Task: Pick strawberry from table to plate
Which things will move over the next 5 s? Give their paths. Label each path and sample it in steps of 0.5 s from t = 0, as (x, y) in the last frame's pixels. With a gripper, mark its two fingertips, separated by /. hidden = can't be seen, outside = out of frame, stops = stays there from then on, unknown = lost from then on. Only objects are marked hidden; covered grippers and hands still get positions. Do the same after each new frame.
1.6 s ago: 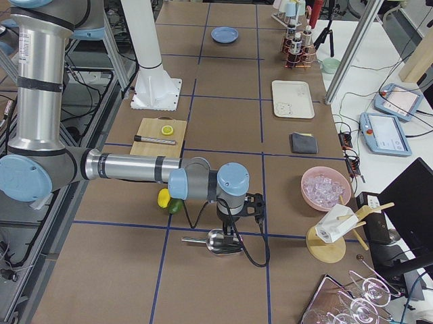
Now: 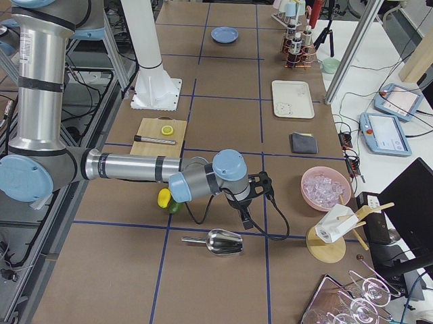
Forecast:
blue plate: (225, 34) (225, 34) (225, 34) (225, 34) (225, 34) (225, 34) (225, 36) (227, 38) (234, 47) (233, 67) (232, 87)
right gripper: (249, 228)/(247, 223) (247, 231)/(245, 225) (244, 233)/(243, 227) (243, 234)/(241, 228) (242, 234)/(240, 228) (241, 234)/(239, 228) (240, 234)/(238, 228) (239, 234)/(237, 229) stops
left gripper: outside outside (241, 20)/(247, 16) (237, 23)/(241, 19) (233, 26)/(235, 23) (230, 30)/(231, 27) (230, 31)/(231, 28) (233, 31)/(234, 29) (239, 39)/(240, 37) (237, 58)/(238, 56) (236, 78)/(236, 75)

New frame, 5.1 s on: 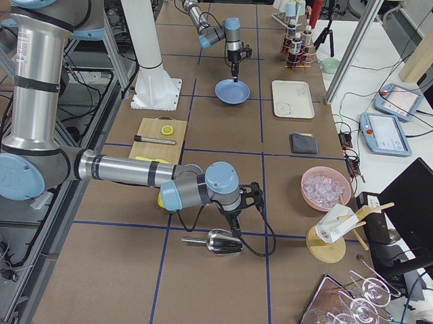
right gripper: (237, 237)/(236, 231) (239, 232)/(238, 227) (241, 228)/(240, 222) (244, 222)/(243, 216) (250, 206)/(249, 201) (257, 191)/(255, 185) (254, 180)/(251, 175) (243, 173)/(241, 168) (231, 174)/(229, 169) (222, 178)/(220, 172) (221, 180)/(219, 174)
left gripper: (235, 82)/(236, 80) (237, 79)/(239, 76) (238, 76)/(241, 72) (239, 74)/(244, 68) outside outside outside outside outside outside outside

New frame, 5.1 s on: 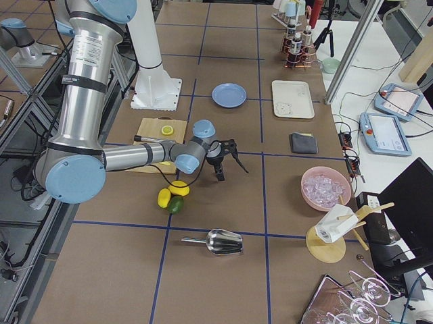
right gripper: (221, 180)/(219, 174) (221, 180)/(219, 174) (220, 180)/(219, 175) (223, 160)/(221, 156) (226, 134)/(225, 130) (230, 107)/(229, 103) (230, 96)/(229, 93) (229, 97)/(228, 93) (229, 98)/(228, 94) (229, 100)/(228, 96) (231, 96)/(230, 91)

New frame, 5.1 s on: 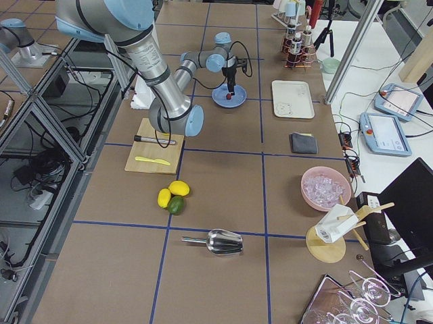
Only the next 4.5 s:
right gripper: (232, 95)/(231, 90) (241, 137)/(239, 132) (249, 179)/(248, 173) (257, 220)/(257, 214) (250, 227)/(250, 221) (243, 229)/(242, 223) stops

